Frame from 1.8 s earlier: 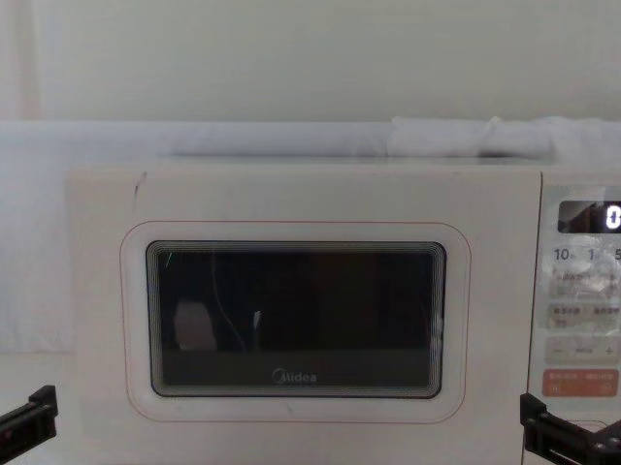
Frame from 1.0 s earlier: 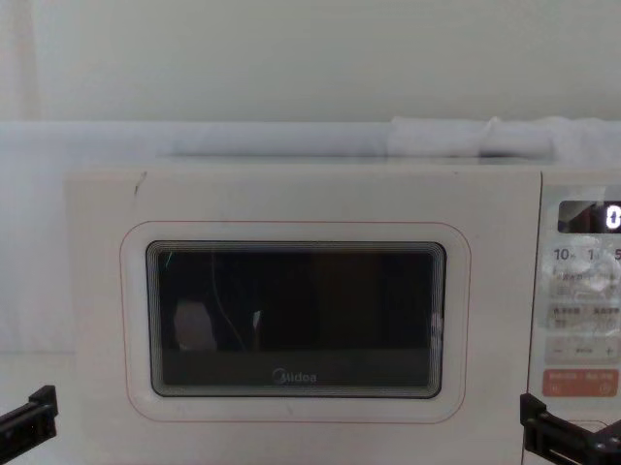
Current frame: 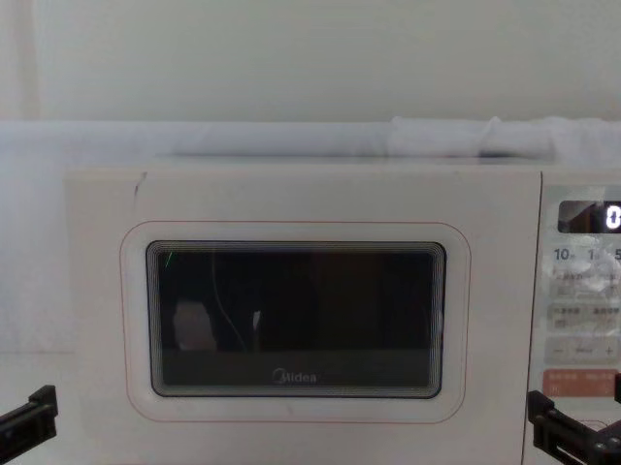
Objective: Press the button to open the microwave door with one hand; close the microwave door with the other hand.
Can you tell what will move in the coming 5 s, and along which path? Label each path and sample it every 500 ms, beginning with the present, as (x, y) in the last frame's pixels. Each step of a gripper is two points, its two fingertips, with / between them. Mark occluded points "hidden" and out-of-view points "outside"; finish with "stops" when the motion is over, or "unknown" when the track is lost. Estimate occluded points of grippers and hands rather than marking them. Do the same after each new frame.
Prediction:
right gripper: (536, 404)/(619, 387) (560, 400)/(602, 391) (577, 399)/(592, 396) (580, 399)/(590, 397) (597, 389)/(606, 387) (601, 404)/(611, 402) (602, 426)/(612, 424) (598, 438)/(608, 436) (592, 447)/(602, 445) (589, 446)/(599, 444) (586, 443)/(596, 441)

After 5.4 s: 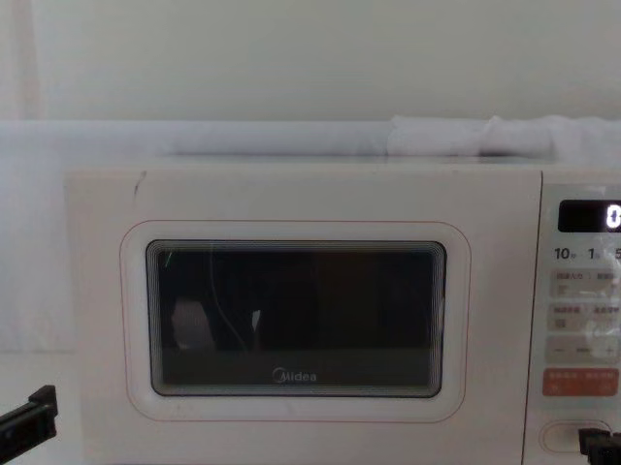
white microwave door with window: (302, 316) (302, 316) (302, 316) (301, 316) (300, 316) (309, 322) (250, 329) (115, 327) (52, 324) stops
right gripper: (584, 441)/(594, 439) (581, 438)/(590, 436) (574, 436)/(583, 434) (570, 434)/(580, 432) (566, 432)/(576, 430) (562, 431)/(572, 429) (564, 432)/(573, 430) (577, 438)/(587, 436) outside outside outside

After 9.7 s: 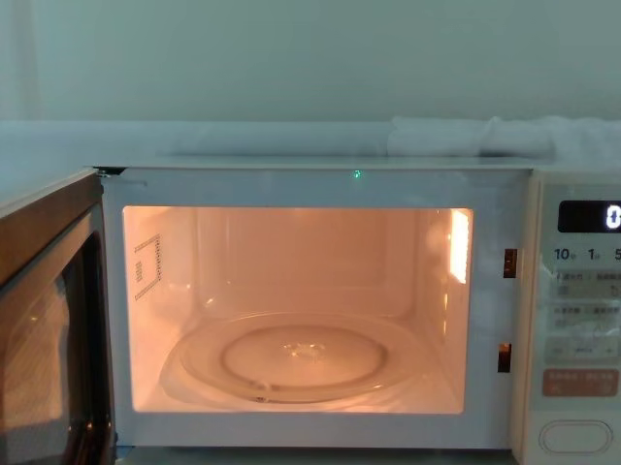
white microwave door with window: (51, 325) (51, 325) (51, 325) (51, 325) (51, 325) (114, 328) (265, 329) (307, 327) (317, 324) (315, 322) (312, 320)
left gripper: outside outside outside outside outside (64, 251)/(58, 245) (198, 252)/(192, 247) (319, 252)/(313, 246) (428, 251)/(422, 245) (467, 227)/(461, 221) (485, 215)/(479, 210)

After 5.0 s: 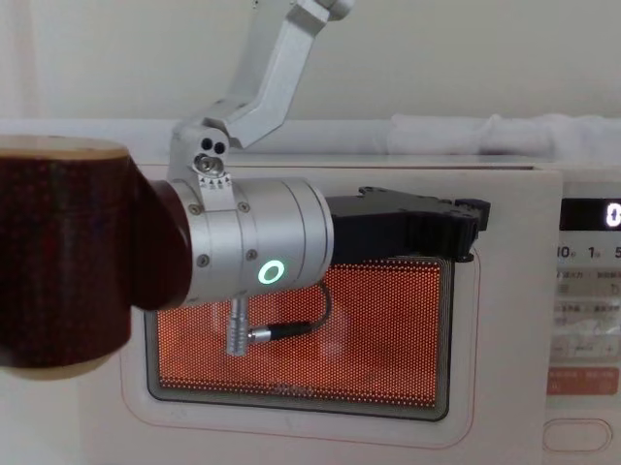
left gripper: (485, 215)/(479, 210) (467, 217)/(461, 212) (449, 218)/(443, 213) (449, 217)/(443, 212) (446, 216)/(441, 212) (435, 217)/(429, 213) (470, 200)/(464, 195) (446, 220)/(440, 214) (245, 235)/(239, 230) (91, 268)/(83, 263) outside

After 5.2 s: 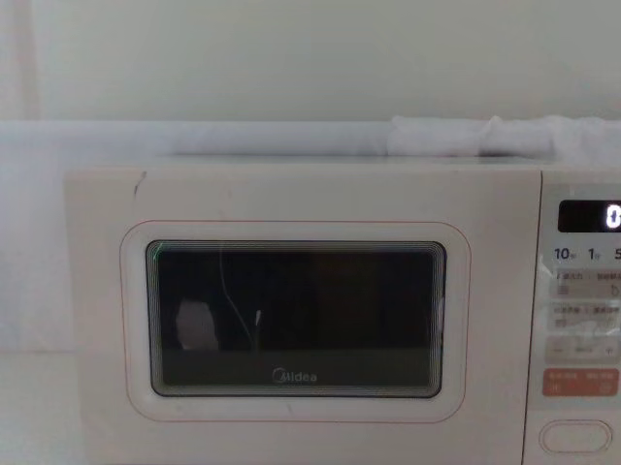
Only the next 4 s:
left gripper: outside outside outside (0, 382)/(0, 380) (2, 380)/(0, 378) (21, 378)/(0, 374) (33, 378)/(0, 372) (42, 378)/(0, 370) (49, 379)/(0, 369)

